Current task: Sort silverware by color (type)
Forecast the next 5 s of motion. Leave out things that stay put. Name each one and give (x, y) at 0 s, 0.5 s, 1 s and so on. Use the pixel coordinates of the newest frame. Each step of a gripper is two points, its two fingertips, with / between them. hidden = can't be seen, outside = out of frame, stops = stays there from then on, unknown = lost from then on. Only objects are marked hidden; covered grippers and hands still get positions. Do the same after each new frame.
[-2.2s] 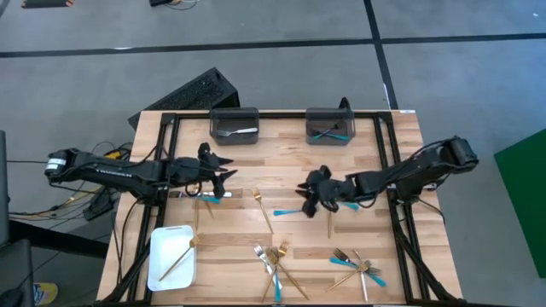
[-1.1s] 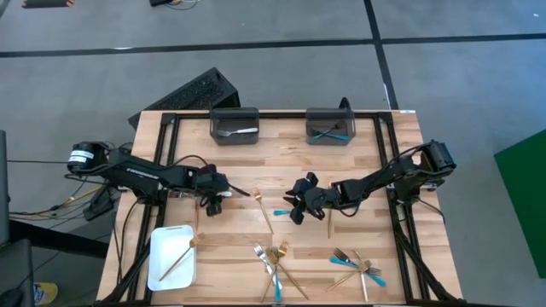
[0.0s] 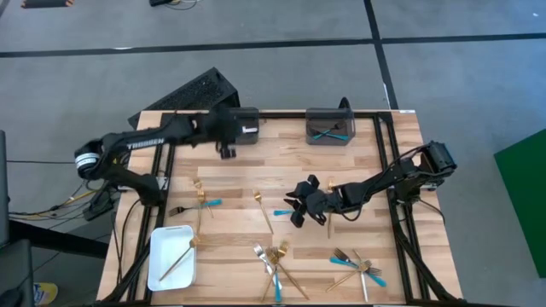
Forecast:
white-handled fork: (223, 142) (231, 133) (235, 136) stops
white-handled fork: (361, 275) (361, 275) (361, 275) (361, 275) (361, 275) (361, 275) (361, 275) (361, 275) (361, 275) (359, 273) (353, 258)
blue-handled fork: (356, 266) (356, 266) (356, 266) (356, 266) (356, 266) (356, 266) (356, 266) (356, 266) (356, 266) (354, 264) (346, 247)
gold fork: (351, 275) (351, 275) (351, 275) (351, 275) (351, 275) (351, 275) (351, 275) (351, 275) (351, 275) (349, 273) (344, 260)
robot's left gripper: (238, 128)/(238, 131) (244, 115)/(245, 118) (241, 113)/(244, 122) (241, 121)/(244, 130) (257, 138)/(259, 147) (267, 173)/(267, 183) (269, 197)/(267, 207) stops
robot's right gripper: (284, 201)/(286, 195) (284, 199)/(287, 193) (285, 199)/(287, 194) (285, 200)/(288, 195) (295, 209)/(297, 203) (285, 220)/(286, 214) (317, 226)/(320, 220) (351, 252)/(355, 248) (357, 260)/(363, 257) (356, 256)/(360, 254) (351, 227)/(351, 227)

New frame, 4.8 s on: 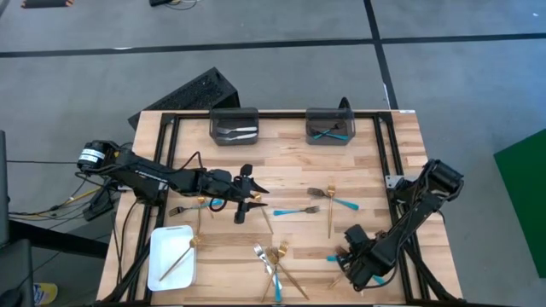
white-handled fork: (357, 269) (346, 240) (332, 224) (318, 209) (305, 195) (296, 188) (288, 188) (269, 167) (247, 140) (233, 126) (231, 129)
blue-handled fork: (352, 260) (336, 227) (332, 224) (328, 222) stops
gold fork: (347, 270) (340, 246) (334, 245) (329, 245) (324, 245) stops
robot's left gripper: (269, 193)/(268, 204) (269, 193)/(268, 204) (271, 192)/(270, 203) (274, 194)/(272, 206) (290, 199)/(288, 210) (295, 191)/(294, 202) (293, 191)/(293, 193) (274, 182)/(274, 184) (239, 132)/(240, 134) (231, 115)/(233, 122) (230, 118)/(235, 127)
robot's right gripper: (356, 247)/(356, 246) (340, 209)/(341, 209) (327, 190)/(327, 189) (317, 186)/(318, 185) (308, 182)/(309, 182) (301, 175)/(302, 175) (290, 178)/(291, 177) (289, 180)/(293, 177) (296, 186)/(300, 182) (318, 185)/(322, 182) (329, 197)/(332, 194)

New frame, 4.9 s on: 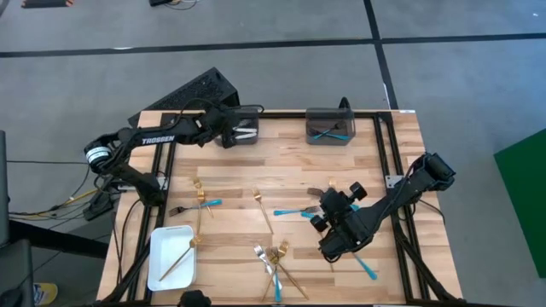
blue-handled fork: (359, 260) (359, 260) (359, 260) (359, 260) hidden hidden hidden (331, 168) (332, 132) (330, 126) (329, 125)
robot's left gripper: (228, 115)/(232, 124) (245, 135)/(248, 144) (254, 157)/(256, 167) (254, 169)/(255, 180) (257, 167)/(259, 178) (258, 167)/(260, 177) (258, 166)/(260, 177) (258, 166)/(260, 177) (257, 164)/(259, 174) (256, 160)/(259, 171) (254, 157)/(258, 167)
robot's right gripper: (326, 193)/(330, 190) (348, 208)/(352, 206) (339, 206)/(346, 204) (342, 227)/(352, 223) (347, 248)/(353, 243) (355, 247)/(356, 247) (341, 216)/(341, 216) (334, 158)/(334, 158) (326, 128)/(326, 128) (327, 121)/(327, 119) (325, 123)/(326, 119)

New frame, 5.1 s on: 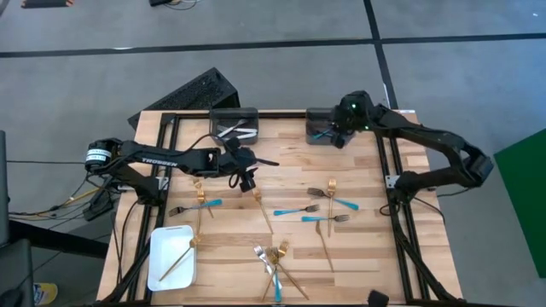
robot's left gripper: (253, 158)/(257, 168) (256, 168)/(260, 178) (258, 191)/(259, 202) (241, 205)/(242, 216) (256, 197)/(255, 208) (229, 213)/(230, 221) (210, 230)/(212, 241) (201, 228)/(203, 240) (202, 234)/(202, 235) (203, 234)/(203, 235) (203, 228)/(205, 240)
robot's right gripper: (326, 126)/(327, 122) (342, 174)/(344, 171) (332, 190)/(334, 187) (312, 216)/(314, 212) (298, 213)/(300, 210) (292, 215)/(295, 212) (277, 215)/(279, 212) stops

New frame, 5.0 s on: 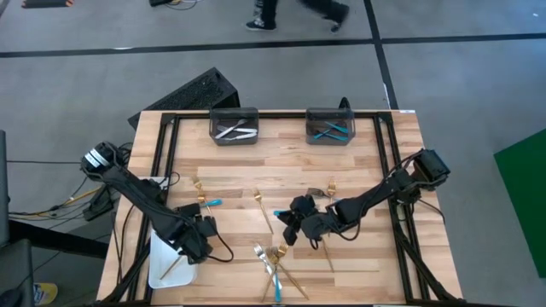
gold fork: (264, 211) (264, 211) (264, 211) (264, 211) (264, 211) (264, 211) (263, 210) (261, 207) (267, 205) (268, 210) (267, 226)
gold fork: (180, 258) (179, 256) (175, 252) (172, 250) (173, 249) stops
robot's left gripper: (203, 228)/(205, 240) (199, 229)/(200, 236) (191, 229)/(191, 229) (189, 218)/(190, 222) (196, 198)/(199, 207) (207, 194)/(210, 201) (220, 196)/(222, 203) (225, 194)/(227, 201) (228, 194)/(230, 200) (242, 203)/(243, 211) (257, 214)/(256, 222)
robot's right gripper: (277, 217)/(279, 214) (277, 217)/(279, 214) (277, 217)/(279, 214) (277, 217)/(279, 214) (274, 206)/(276, 203) (260, 205)/(263, 202) (258, 208)/(264, 201) (263, 205)/(264, 204) (271, 198)/(272, 197) (270, 208)/(270, 208) (269, 231)/(269, 230)

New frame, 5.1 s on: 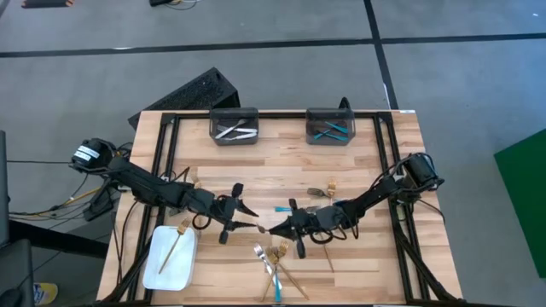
gold fork: (266, 230) (265, 229) (264, 228) (265, 229) (265, 229) (265, 225) (249, 214) (191, 221) (175, 240) stops
robot's left gripper: (259, 217)/(257, 225) (260, 216)/(257, 224) (261, 212)/(258, 223) (268, 219)/(263, 230) (267, 229)/(264, 234) (268, 226)/(267, 229) (251, 208)/(251, 208) (200, 219)/(200, 219) (186, 232)/(186, 234) (193, 208)/(194, 214) (194, 183)/(198, 188)
robot's right gripper: (270, 232)/(270, 231) (268, 230)/(268, 229) (267, 228)/(267, 227) (267, 226)/(266, 225) (267, 229)/(267, 228) (267, 227)/(267, 226) (265, 209)/(265, 204) (264, 200)/(266, 194) stops

